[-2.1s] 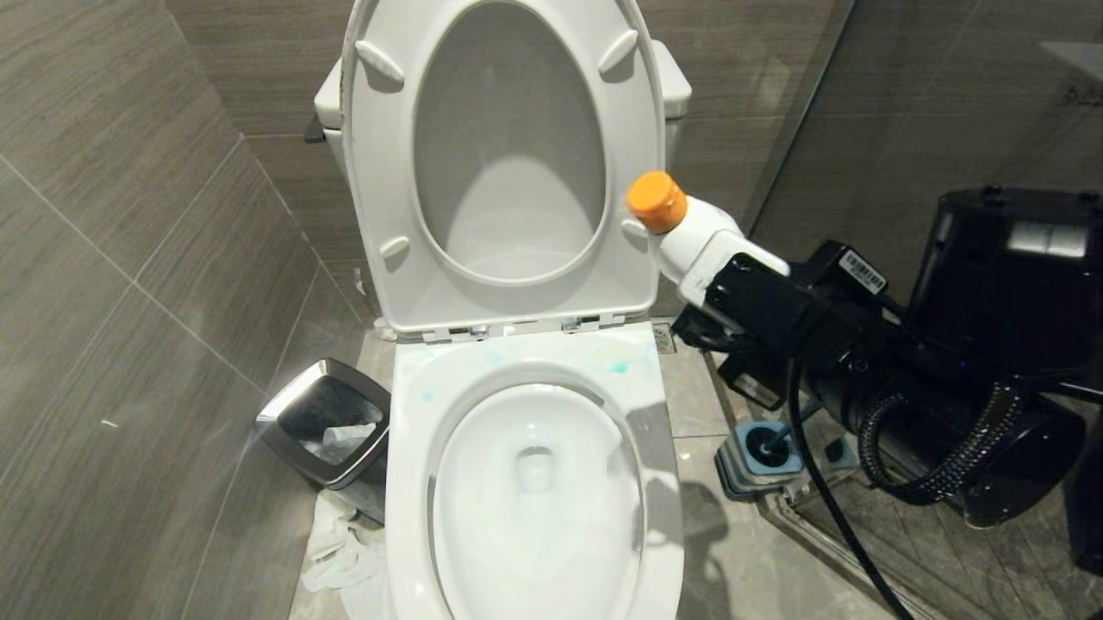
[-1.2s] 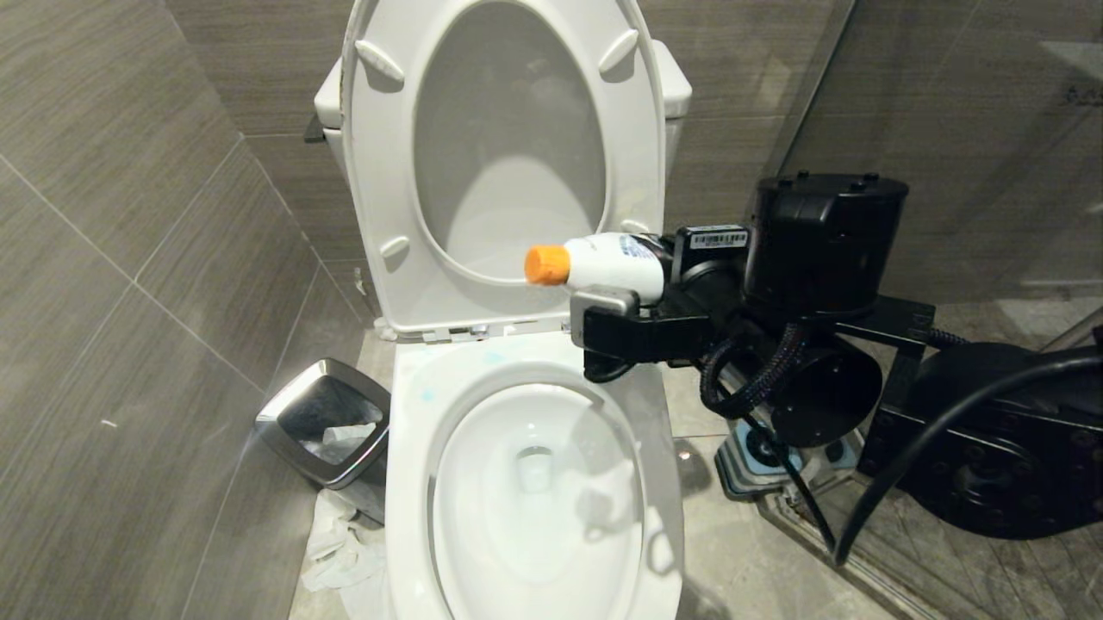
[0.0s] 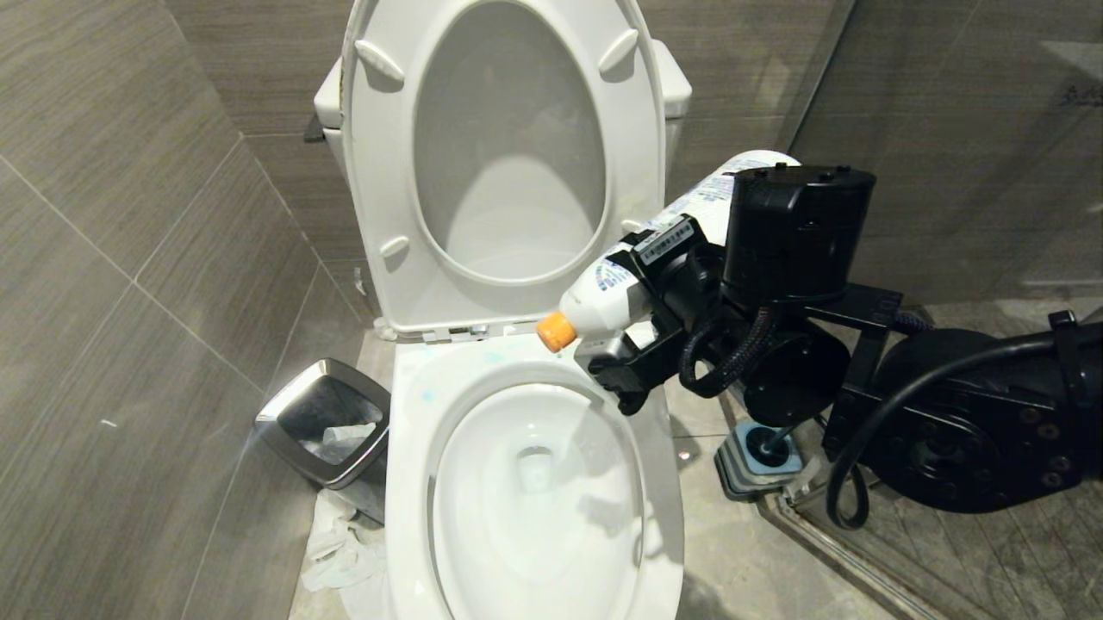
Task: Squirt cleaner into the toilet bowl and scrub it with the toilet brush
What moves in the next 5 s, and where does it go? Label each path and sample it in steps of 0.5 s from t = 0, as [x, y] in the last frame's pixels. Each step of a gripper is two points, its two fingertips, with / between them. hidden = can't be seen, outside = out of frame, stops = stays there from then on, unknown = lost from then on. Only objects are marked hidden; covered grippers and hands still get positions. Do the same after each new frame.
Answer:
white cleaner bottle with orange cap: [677, 251] [670, 248] [668, 241] [662, 232] [653, 232] [640, 237] [626, 253] [656, 223] [763, 214] [840, 263] [832, 284]
robot's right gripper: [668, 268]/[648, 233] [661, 268]/[640, 234] [661, 257]/[637, 225] [650, 256]/[625, 224] [641, 255]/[616, 223] [627, 256]/[607, 220] [601, 265]/[605, 221] [617, 224]/[650, 180] [729, 222]/[772, 201] [817, 273]/[860, 259] [806, 290]/[845, 280]

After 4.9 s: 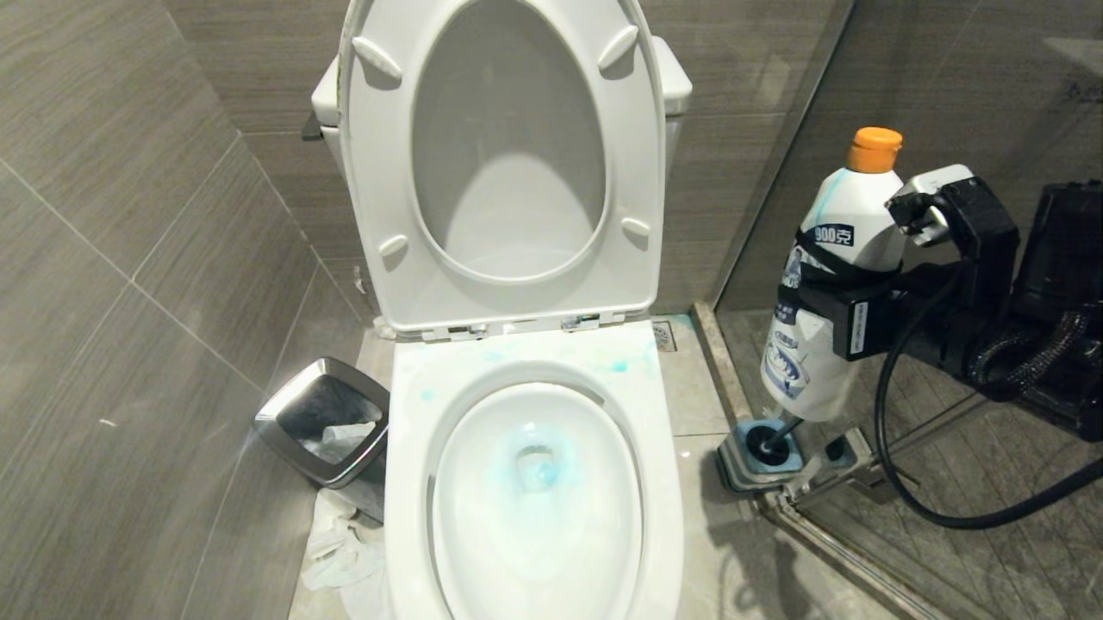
white cleaner bottle with orange cap: [834, 279] [826, 297] [809, 284] [773, 260] [757, 251] [736, 256] [715, 263] [709, 276] [702, 288] [698, 297] [697, 298]
blue toilet brush with black bristles: [793, 431] [806, 415] [825, 394] [853, 373] [868, 363] [886, 356] [905, 350] stops
robot's right gripper: [811, 284]/[852, 274] [809, 298]/[846, 289] [794, 284]/[830, 274] [755, 265]/[787, 253] [744, 248]/[775, 238] [723, 249]/[752, 240] [699, 253]/[725, 243] [683, 264]/[708, 255] [682, 273]/[706, 263] [672, 277]/[715, 261] [670, 292]/[723, 270]

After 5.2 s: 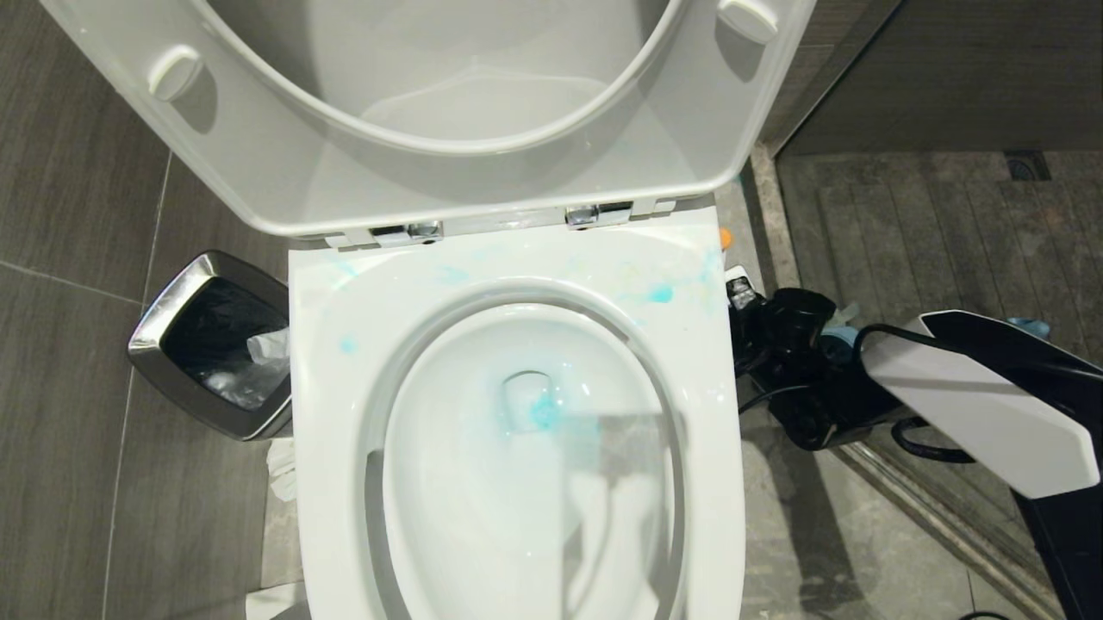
robot's right gripper: [674, 308]/[729, 285] [715, 338]/[783, 312] [782, 389]/[868, 357] [871, 476]/[947, 450] [1015, 480]/[1018, 479] [1052, 520]/[1055, 520] [989, 458]/[1002, 457] [920, 438]/[995, 431] [882, 381]/[977, 371] [866, 363]/[967, 351] [870, 328]/[966, 315]

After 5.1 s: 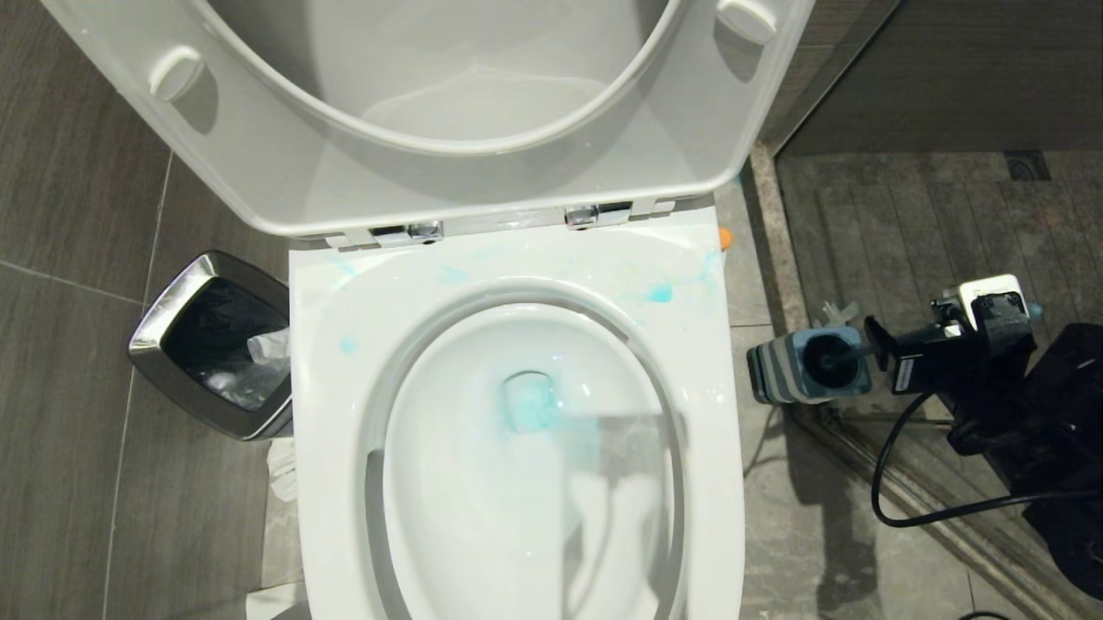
white cleaner bottle with orange cap: [696, 298] [696, 298] [696, 298] [696, 298] [696, 298] [696, 298] [696, 298] [692, 304] [682, 319] [673, 340] [664, 361]
blue toilet brush with black bristles: [903, 341] [898, 336] [903, 327] [931, 314] [986, 292] [983, 255] [983, 222] [1002, 197] [1001, 161] [963, 122] [875, 125]
robot's right gripper: [875, 324]/[961, 312] [908, 316]/[925, 313] [917, 320]/[934, 317] [968, 285]/[988, 282] [1046, 256]/[1066, 253] outside outside outside outside outside outside

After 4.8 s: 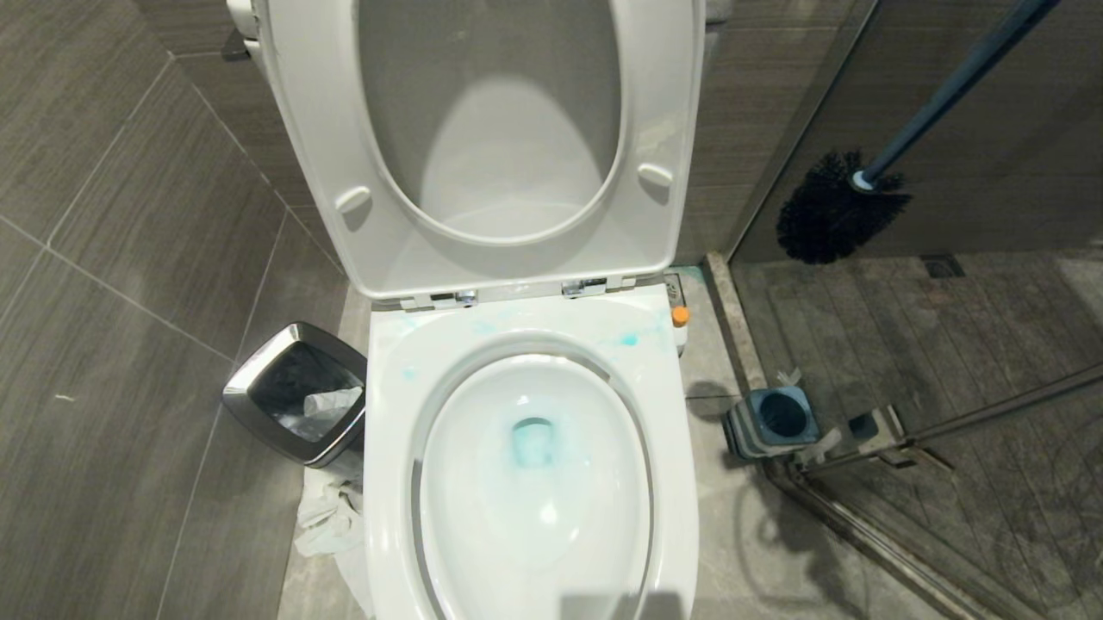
white cleaner bottle with orange cap: [667, 353] [660, 374] [655, 395] [651, 416] [650, 425] hidden hidden [650, 425] [650, 425] [651, 419] [654, 405]
blue toilet brush with black bristles: [922, 117] [804, 136] [686, 180] [594, 260] [551, 341] [538, 390] [538, 429] [534, 440] [530, 436] stops
robot's right gripper: outside outside [678, 116]/[698, 111] [583, 220]/[599, 216] [536, 300]/[549, 297] [524, 335]/[536, 332] [528, 373]/[538, 370] [526, 391]/[535, 389] [524, 388]/[533, 386] [516, 385]/[526, 382] [516, 383]/[526, 380]

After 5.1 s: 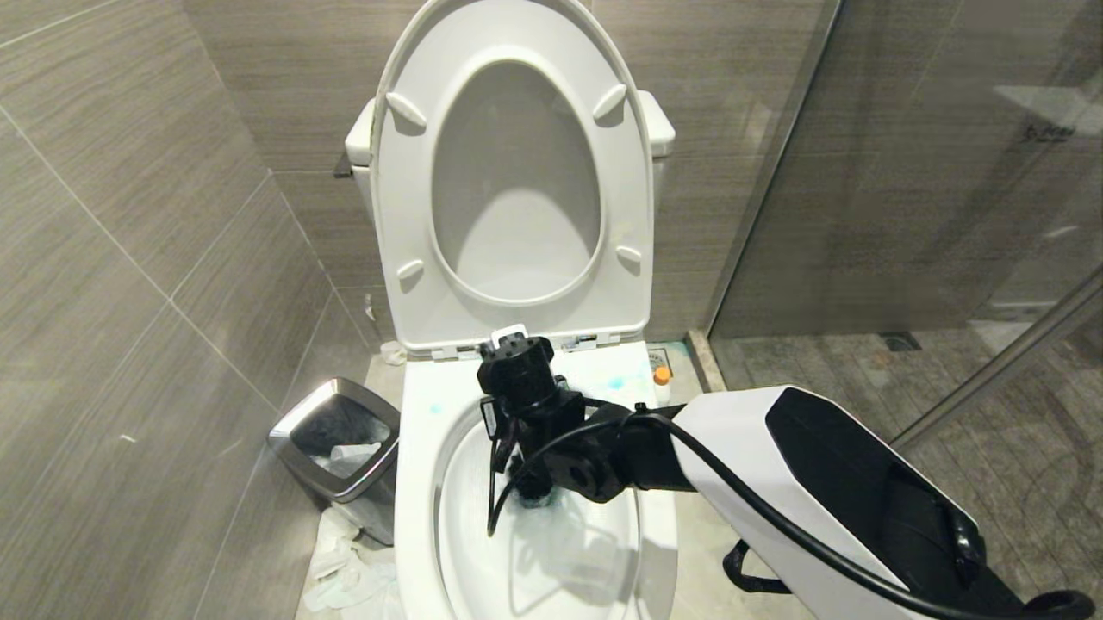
blue toilet brush with black bristles: [526, 431] [520, 426] [519, 429] [519, 443] [515, 402] [515, 389] [501, 397] [479, 427] [504, 465] [552, 506] [588, 515]
robot's right gripper: [514, 385]/[524, 383] [506, 386]/[517, 383] [509, 392]/[519, 389] [510, 401]/[520, 397] [508, 351]/[519, 348] [506, 346]/[518, 343] [495, 346]/[506, 344] [455, 371]/[467, 368] [453, 427]/[466, 422] [508, 481]/[523, 474] [604, 442]/[618, 438]

